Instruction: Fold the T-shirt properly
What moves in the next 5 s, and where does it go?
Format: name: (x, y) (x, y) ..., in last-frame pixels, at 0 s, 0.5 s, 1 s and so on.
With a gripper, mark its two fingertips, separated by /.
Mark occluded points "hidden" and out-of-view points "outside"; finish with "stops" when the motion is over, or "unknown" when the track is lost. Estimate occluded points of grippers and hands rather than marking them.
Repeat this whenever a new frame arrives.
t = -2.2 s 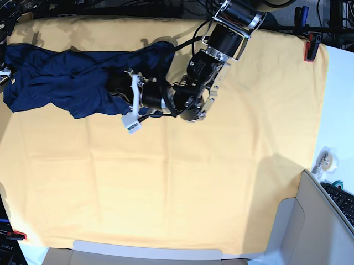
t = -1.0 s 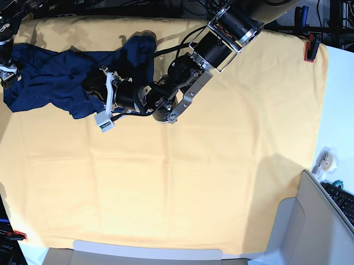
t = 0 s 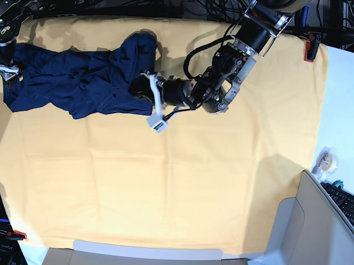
navy blue T-shirt: (81, 79) (81, 79) (85, 74) (86, 73) stops
robot's left gripper: (135, 88)/(135, 88) (118, 78)/(118, 78) (88, 57)/(88, 57) (123, 85)/(123, 85) (122, 90)/(121, 89) (101, 81)/(101, 80) (90, 95)/(90, 94) (75, 103)/(74, 103) (107, 114)/(107, 113) (133, 117)/(132, 117) (136, 118)/(135, 117)
robot's right gripper: (16, 85)/(7, 72) (16, 85)/(7, 72) (16, 85)/(7, 72) (15, 85)/(7, 72) (16, 83)/(7, 71) (16, 83)/(8, 70) (17, 82)/(8, 69) (23, 84)/(13, 72) (64, 96)/(51, 92) (102, 98)/(102, 98) (89, 87)/(89, 87)

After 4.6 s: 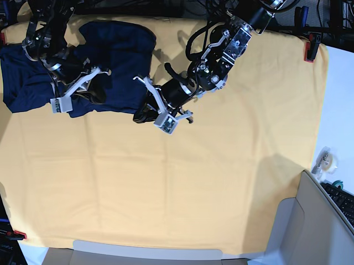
navy blue T-shirt: (84, 71) (84, 71) (84, 71) (84, 71) (84, 71) (84, 71) (84, 71) (85, 71) (86, 70) (92, 70) (103, 69)
robot's left gripper: (137, 116)/(136, 116) (136, 117)/(136, 117) (136, 115)/(135, 115) (142, 112)/(141, 111) (142, 111)/(141, 110) (143, 102)/(143, 101) (143, 99)/(143, 99) (143, 100)/(142, 100) (143, 101)/(142, 101) (143, 101)/(143, 101) (150, 107)/(150, 106)
robot's right gripper: (105, 95)/(105, 95) (86, 86)/(86, 86) (75, 99)/(74, 99) (96, 84)/(96, 84) (62, 91)/(61, 91) outside (4, 78)/outside (26, 90)/(14, 84) (40, 77)/(27, 73) (42, 81)/(39, 79) (62, 87)/(60, 88)

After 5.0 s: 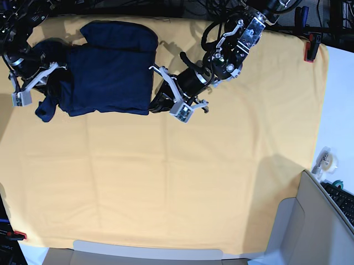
navy blue T-shirt: (104, 69) (108, 69) (109, 69) (110, 70) (110, 70) (111, 70) (114, 70) (123, 71) (129, 72) stops
robot's left gripper: (150, 108)/(150, 107) (168, 112)/(167, 112) (168, 110)/(168, 110) stops
robot's right gripper: (66, 87)/(64, 88) (116, 88)/(114, 88) (137, 86)/(130, 88) (149, 95)/(132, 101) (59, 79)/(47, 73) (61, 76)/(55, 68) (69, 76)/(68, 76) (93, 80)/(92, 81) (144, 58)/(142, 59) (156, 35)/(155, 36) (161, 45)/(151, 59)

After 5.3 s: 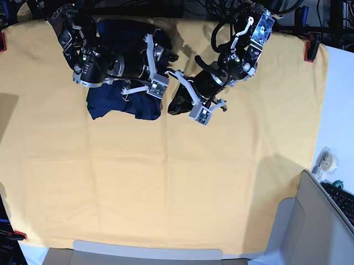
navy blue T-shirt: (130, 71) (130, 71) (132, 71) (136, 70) (140, 69) (143, 69) stops
robot's left gripper: (170, 109)/(169, 109) (188, 119)/(187, 119) (211, 131)/(210, 131) (220, 129)/(220, 129) (221, 129)/(221, 129) (221, 129)/(221, 129) (236, 126)/(232, 125) (236, 119)/(231, 118) (236, 118)/(231, 118) (235, 115)/(230, 114) (235, 116)/(230, 115)
robot's right gripper: (173, 55)/(165, 72) (126, 92)/(112, 102) (123, 85)/(122, 85) (130, 77)/(130, 77) (163, 74)/(163, 74) (165, 86)/(164, 86) (106, 117)/(96, 117) (115, 101)/(107, 100) (123, 100)/(115, 98) (112, 105)/(105, 102) (92, 112)/(83, 108)

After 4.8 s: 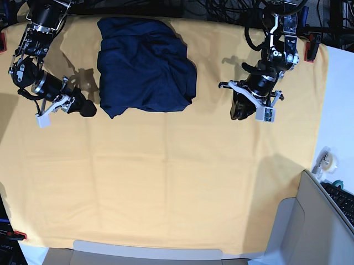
navy blue T-shirt: (145, 67) (145, 67) (145, 67) (146, 67) (147, 67) (146, 68) (145, 69) (143, 69) (141, 69) (138, 72) (140, 76)
robot's left gripper: (235, 116)/(230, 115) (234, 113)/(229, 112) (234, 113)/(229, 112) (234, 112)/(229, 112) (220, 91)/(212, 90) (205, 49)/(198, 48) (181, 42)/(173, 40) (168, 43)/(160, 40) (160, 39)/(152, 35) (173, 48)/(171, 46) (188, 86)/(187, 85)
robot's right gripper: (95, 111)/(87, 107) (103, 104)/(94, 100) (115, 103)/(105, 97) (130, 101)/(120, 97) (126, 96)/(124, 95) (126, 101)/(123, 100) (125, 104)/(122, 103) (125, 103)/(122, 103) (124, 105)/(121, 104) (108, 112)/(104, 111) (99, 79)/(96, 78)

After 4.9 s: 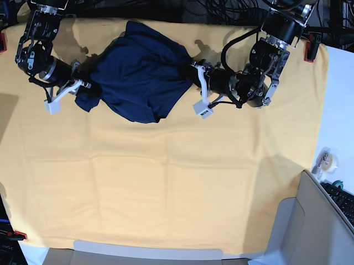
robot's left gripper: (187, 73)/(185, 72) (178, 106)/(176, 105) (174, 109)/(173, 107) (182, 131)/(174, 125) (203, 125)/(195, 120) (181, 98)/(180, 98) (174, 104)/(174, 104) (170, 77)/(169, 77) (154, 54)/(154, 54) (175, 42)/(174, 42) (180, 67)/(179, 66)
robot's right gripper: (101, 85)/(98, 84) (102, 60)/(99, 59) (111, 55)/(108, 54) (107, 56)/(98, 54) (70, 74)/(62, 71) (94, 80)/(94, 80) (101, 71)/(101, 71) (89, 93)/(89, 93) (116, 84)/(116, 84) (100, 96)/(100, 96) (86, 120)/(86, 120)

